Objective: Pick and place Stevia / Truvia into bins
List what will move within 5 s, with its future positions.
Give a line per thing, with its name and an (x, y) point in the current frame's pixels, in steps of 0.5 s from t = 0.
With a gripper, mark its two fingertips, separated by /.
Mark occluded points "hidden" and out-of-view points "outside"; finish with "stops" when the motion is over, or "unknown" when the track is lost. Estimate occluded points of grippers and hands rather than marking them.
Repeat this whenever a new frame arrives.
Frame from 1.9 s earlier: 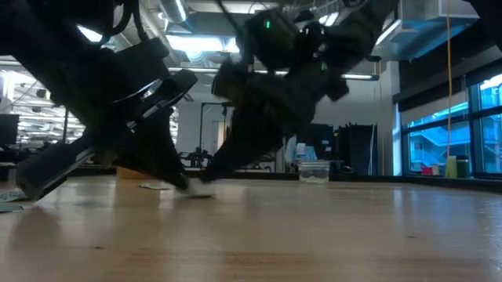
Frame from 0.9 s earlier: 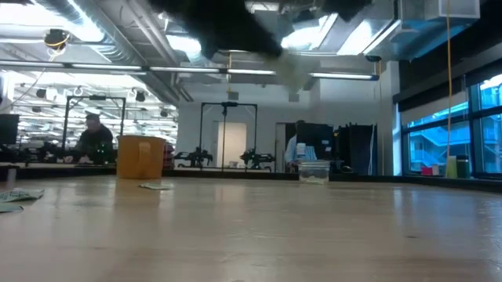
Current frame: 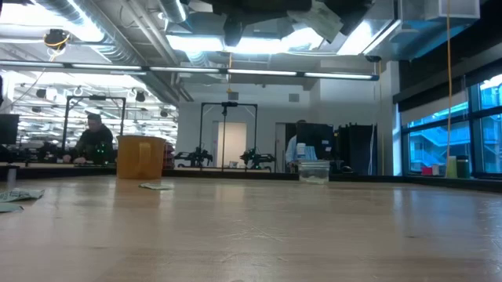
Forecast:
green sweetener packet: (318, 19) (318, 19) (320, 20) (402, 56) hidden hidden hidden hidden hidden hidden hidden
robot's left gripper: (308, 5)/(308, 5) (309, 4)/(309, 3) (308, 5)/outside (265, 56)/(268, 49) (265, 52)/(270, 43) (268, 49)/(273, 39) (268, 48)/(273, 38) (268, 48)/(272, 39) (255, 18)/(252, 12) outside outside
robot's right gripper: (328, 5)/(319, 24) (326, 14)/(326, 15) (329, 18)/(329, 18) (411, 51)/(411, 52) outside outside outside outside outside/(457, 7) outside (315, 3)/(311, 11)

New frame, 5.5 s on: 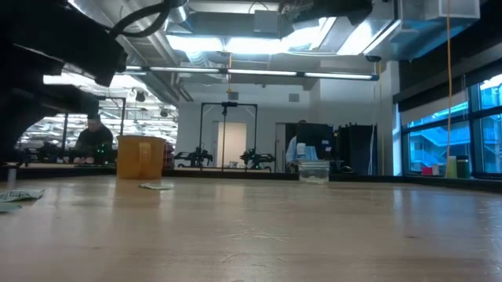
green sweetener packet: (6, 208) (39, 210) (187, 206) (260, 199) (282, 196) (288, 196) (294, 196) (294, 196) (294, 196) (295, 196) (295, 192)
robot's left gripper: outside (25, 214)/(25, 214) (187, 209)/(187, 209) (264, 211)/(264, 211) (277, 199)/(278, 199) (284, 196)/(284, 196) stops
robot's right gripper: (314, 7)/(310, 16) (327, 12)/(321, 21) (350, 46)/(343, 53) (362, 85)/(352, 88) (335, 134)/(327, 134) (328, 205)/(319, 197) (305, 210)/(300, 200) (303, 210)/(298, 200) (303, 208)/(299, 197) (303, 205)/(303, 204) (303, 202)/(303, 202)

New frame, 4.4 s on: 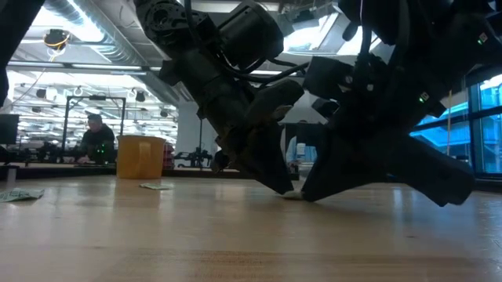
green sweetener packet: (295, 196) (296, 195) (293, 179) (342, 98) hidden hidden hidden hidden hidden hidden hidden
robot's left gripper: (285, 197)/(285, 197) (285, 197)/(285, 197) (286, 173)/(293, 171) (264, 101)/(269, 98) (257, 86)/(261, 83) (257, 91)/(261, 88) (257, 92)/(261, 89) (257, 92)/(261, 89) (254, 95)/(257, 92) (110, 119)/(100, 114) (32, 147)/(14, 144)
robot's right gripper: (303, 206)/(302, 202) (303, 205)/(303, 204) (300, 173)/(300, 173) (341, 102)/(341, 102) outside outside outside outside outside (473, 68)/(466, 67) (397, 65)/(396, 63)

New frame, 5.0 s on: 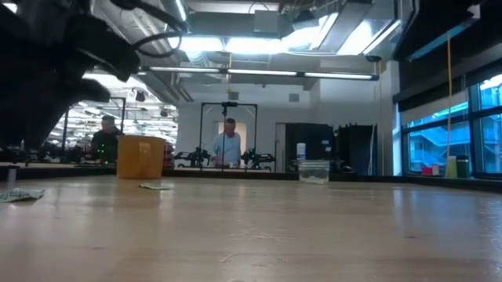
green sweetener packet: (20, 195) (56, 196) (93, 197) (155, 200) (222, 201) (242, 201) (246, 201) (249, 200) stops
robot's left gripper: (32, 147)/(14, 144) (9, 191)/outside (59, 197)/(46, 196) (145, 208)/(142, 207) (199, 210)/(199, 209) (219, 207)/(219, 206) (220, 206)/(220, 205) (228, 200)/(229, 198) (239, 193)/(240, 190) stops
robot's right gripper: (397, 65)/(396, 63) (365, 63)/(364, 63) (342, 75)/(342, 73) (298, 75)/(296, 75) (288, 105)/(286, 103) (279, 133)/(276, 128) (291, 144)/(281, 133) (296, 184)/(281, 166) (292, 207)/(274, 184) (280, 208)/(263, 186) (273, 206)/(258, 184)

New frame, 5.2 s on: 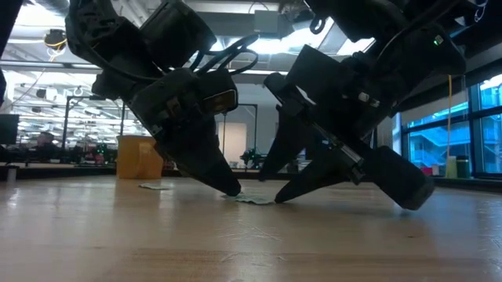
green sweetener packet: (250, 199) (250, 196) (255, 188) (295, 151) (408, 101) hidden hidden hidden hidden hidden hidden
robot's left gripper: (238, 192)/(238, 189) (238, 191)/(238, 189) (242, 183)/(242, 179) (244, 99)/(246, 94) (235, 96)/(238, 92) (234, 103)/(237, 100) stops
robot's right gripper: (272, 205)/(257, 184) (267, 200)/(266, 199) (268, 194)/(268, 193) (289, 127)/(289, 127) (407, 73)/(407, 73) outside outside outside outside outside outside

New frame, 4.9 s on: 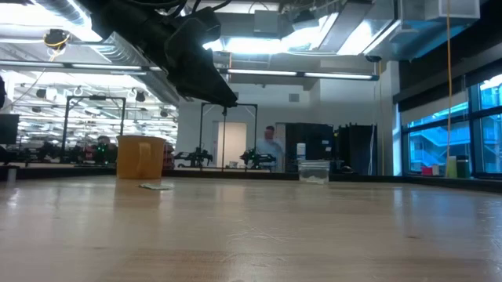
green sweetener packet: (155, 186) (155, 186) (155, 186) (155, 186) (163, 188) (172, 189) (177, 191) (201, 195) (239, 199) (243, 199) (244, 200)
robot's left gripper: (233, 104)/(235, 100) (233, 103)/(235, 99) (209, 129)/(213, 126) (167, 153)/(168, 153) (154, 167)/(154, 167) (157, 194)/(157, 194) (173, 189)/(173, 189) (188, 200)/(188, 200) (222, 208)/(222, 208) (230, 202)/(230, 202) (234, 197)/(234, 197)
robot's right gripper: outside outside outside (376, 34)/(374, 34) (327, 69)/(326, 71) (314, 64)/(313, 66) (313, 63)/(311, 64) (276, 129)/(270, 123) (283, 193)/(274, 184) (270, 209)/(262, 199) (263, 207)/(256, 197)

